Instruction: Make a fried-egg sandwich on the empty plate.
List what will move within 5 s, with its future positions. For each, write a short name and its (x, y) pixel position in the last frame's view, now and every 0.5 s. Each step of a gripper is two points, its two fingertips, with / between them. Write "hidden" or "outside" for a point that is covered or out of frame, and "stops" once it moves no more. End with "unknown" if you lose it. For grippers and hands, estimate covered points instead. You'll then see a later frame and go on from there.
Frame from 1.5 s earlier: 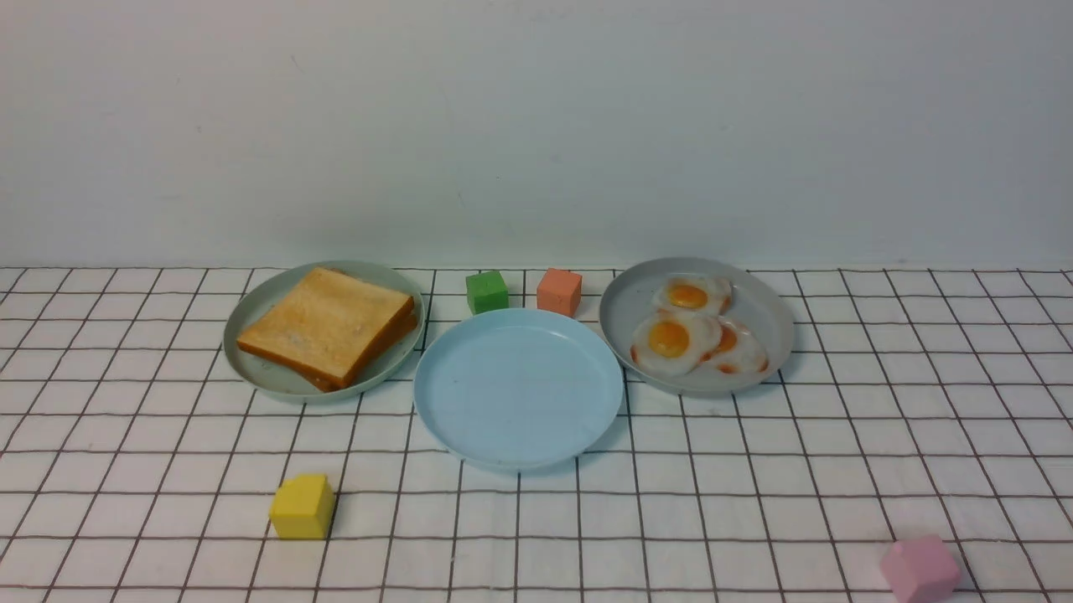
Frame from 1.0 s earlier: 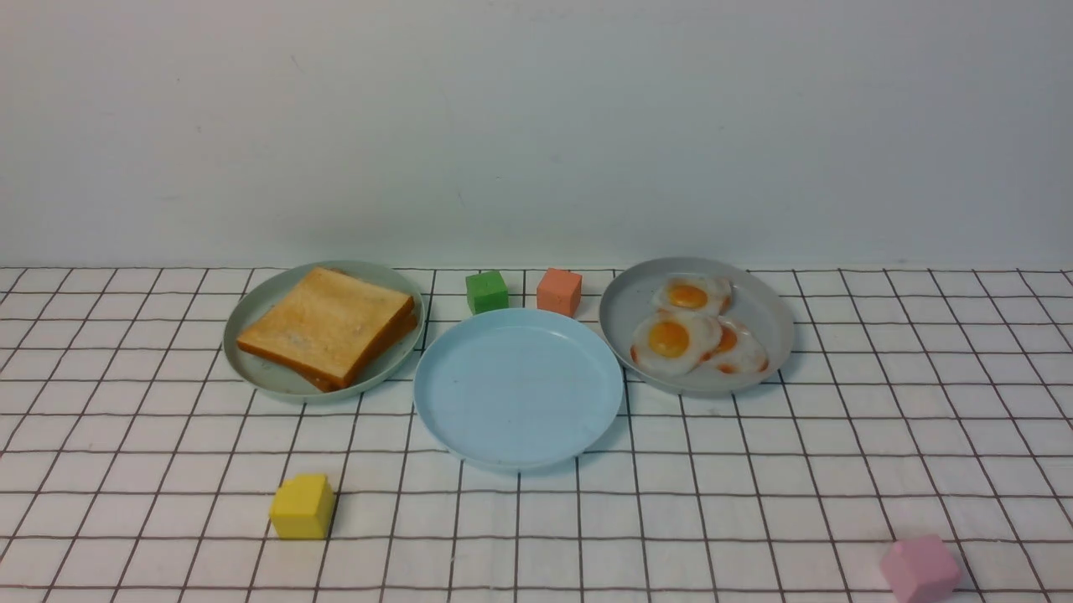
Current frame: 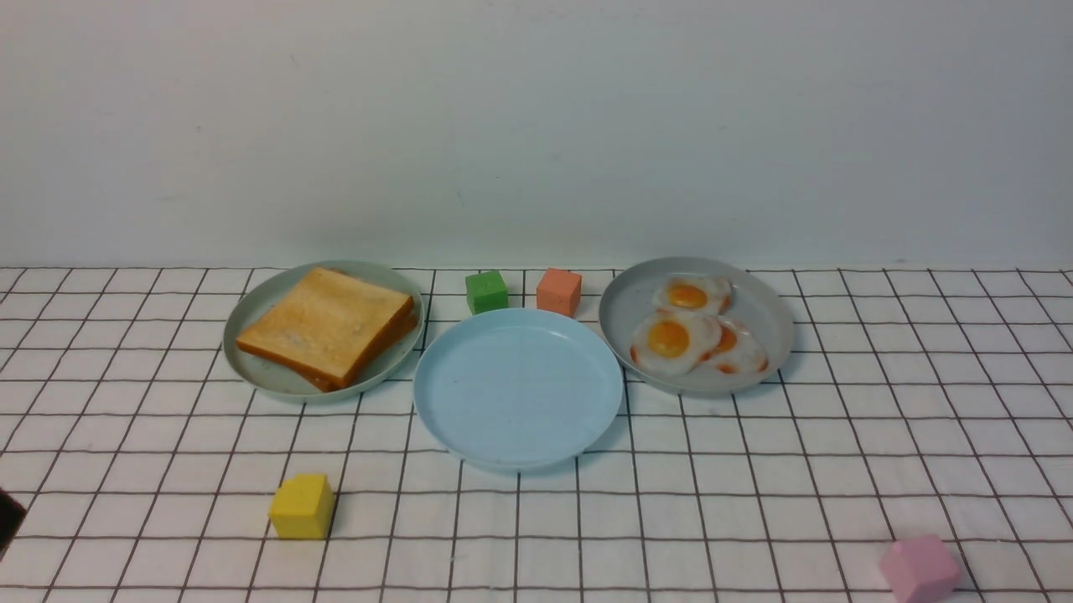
toast slice: (325, 323) (325, 323) (325, 323) (325, 323) (325, 323) (324, 327) (302, 328) (335, 293) (507, 389) (516, 393) (518, 394)
robot's left gripper: outside (172, 481)/(172, 481) (357, 368)/(357, 368) (340, 336)/(348, 337) (339, 324)/(385, 337) (342, 338)/(378, 350) (347, 323)/(352, 325) (388, 280)/(391, 281) (557, 387)/(560, 389) (526, 368)/(574, 401) (482, 231)/(482, 231)
robot's right gripper: outside outside outside outside outside outside outside outside outside outside (921, 392)/(933, 390)

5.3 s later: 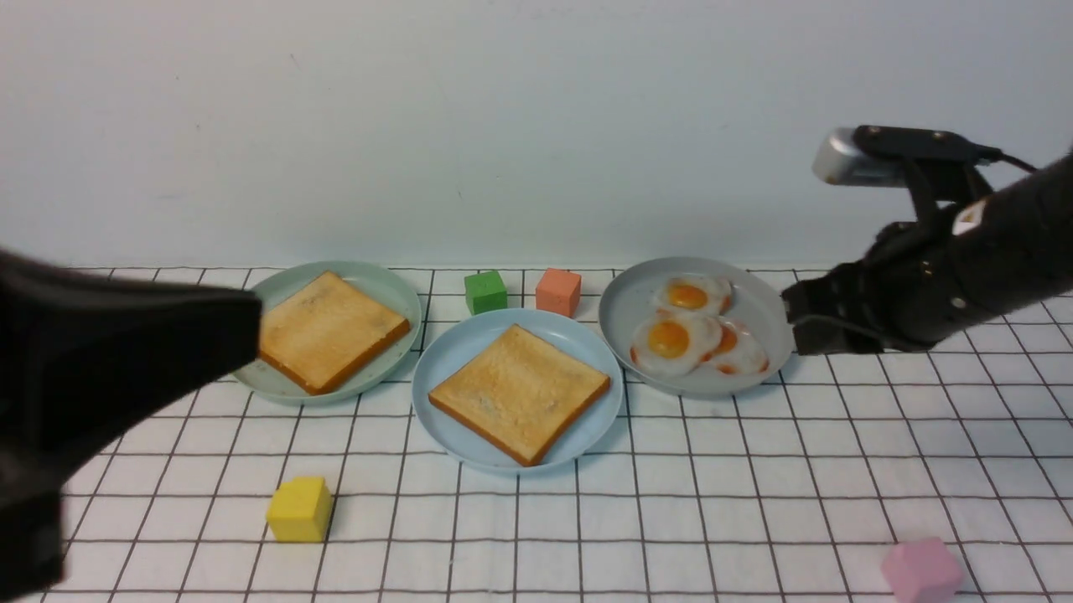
fried egg: (674, 342) (674, 342) (674, 342) (673, 342) (672, 341) (670, 338) (684, 337) (702, 325) (719, 315) (735, 326) (752, 337)
robot's left gripper: (249, 330)/(249, 330) (175, 353)/(175, 353) (175, 361)/(175, 361) (175, 361)/(175, 361) (175, 361)/(175, 361) (175, 361)/(175, 361) (172, 376)/(172, 376) (169, 379)/(171, 380) (167, 377)/(170, 378) (165, 390)/(168, 392) (165, 390)/(168, 392)
robot's right gripper: (794, 343)/(815, 342) (709, 299)/(754, 299) (687, 321)/(729, 322) (677, 316)/(718, 315) (676, 317)/(714, 316) (694, 294)/(699, 294) (697, 286)/(702, 286) (704, 266)/(704, 266) (721, 258)/(721, 258) (714, 288)/(715, 288) (750, 287)/(754, 286)

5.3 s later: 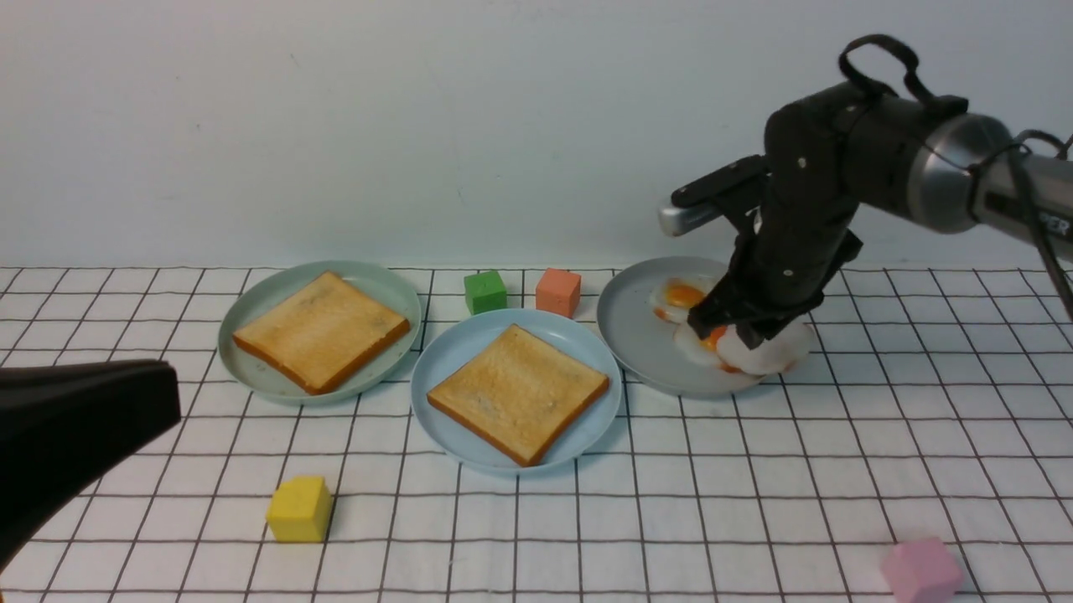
fried egg: (761, 343) (761, 343) (765, 342) (784, 329) (757, 283) (660, 288) (531, 343) (510, 362) (508, 367) (516, 374) (523, 381)
fried egg: (689, 298) (690, 299) (692, 298) (713, 290) stops
fried egg: (723, 345) (723, 346) (724, 345) (742, 336) stops
grey plate: (694, 327) (694, 327) (697, 323) (717, 315) stops
robot's left gripper: (164, 389)/(167, 391) (174, 417)/(178, 419) (171, 409)/(176, 412) (171, 408)/(176, 412) (170, 407)/(176, 410) (166, 418)/(172, 423) (162, 430)/(168, 434) (162, 431)/(168, 434) (162, 430)/(168, 434) (161, 433)/(167, 437) (329, 473)/(329, 473)
robot's right gripper: (748, 336)/(763, 327) (722, 373)/(772, 322) (735, 367)/(770, 323) (747, 345)/(758, 328) (741, 294)/(746, 286) (632, 241)/(642, 235) (528, 292)/(536, 292) (514, 315)/(522, 317) (514, 323)/(523, 326) (560, 315)/(609, 316) (800, 212)/(819, 208)

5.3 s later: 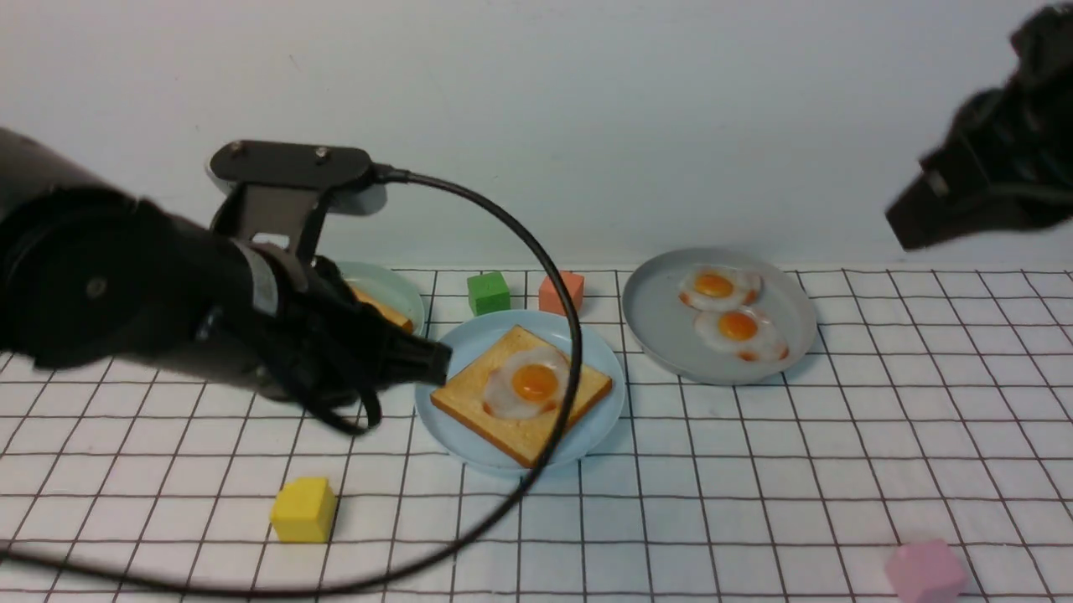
toast slice: (325, 333) (325, 333) (324, 333) (326, 324) (371, 305) (512, 371) stops
robot's left gripper: (377, 378)/(377, 378) (323, 326)/(335, 328) (339, 342)/(377, 359) (339, 360)/(355, 369) (426, 293)/(428, 294) (539, 381)/(541, 382) (541, 391)/(560, 404) (546, 343)/(576, 360) (380, 316)/(380, 316) (203, 508)/(203, 508) outside
robot's right gripper: (900, 220)/(902, 219) (1013, 398)/(1016, 396) (1010, 395)/(1015, 392) (1023, 436)/(1029, 431) outside outside outside outside outside outside outside

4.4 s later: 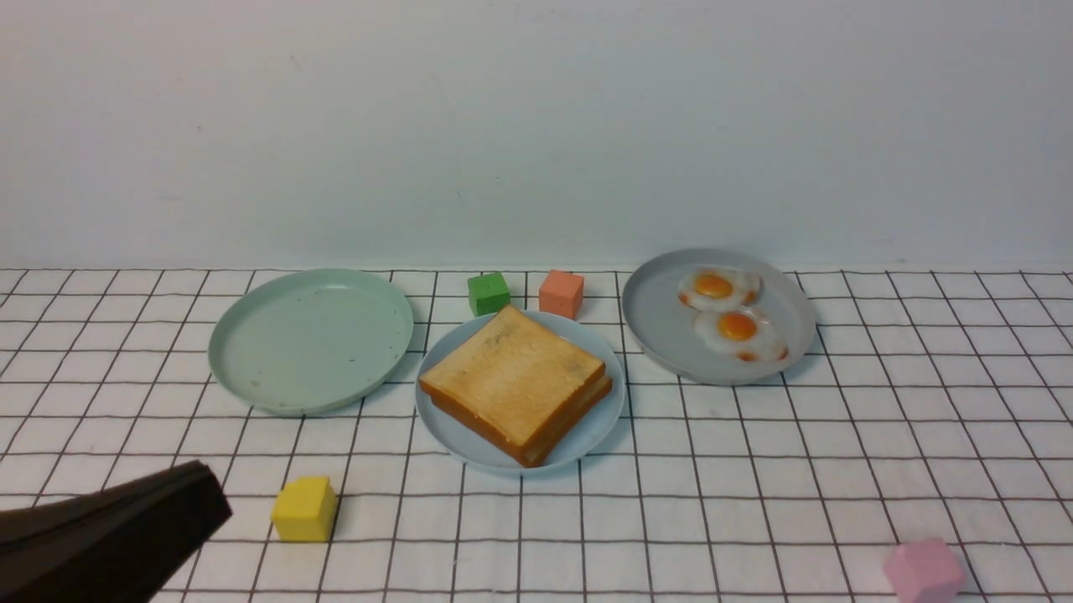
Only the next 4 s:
robot's left gripper: (217, 492)/(217, 492) outside outside outside outside outside outside outside outside

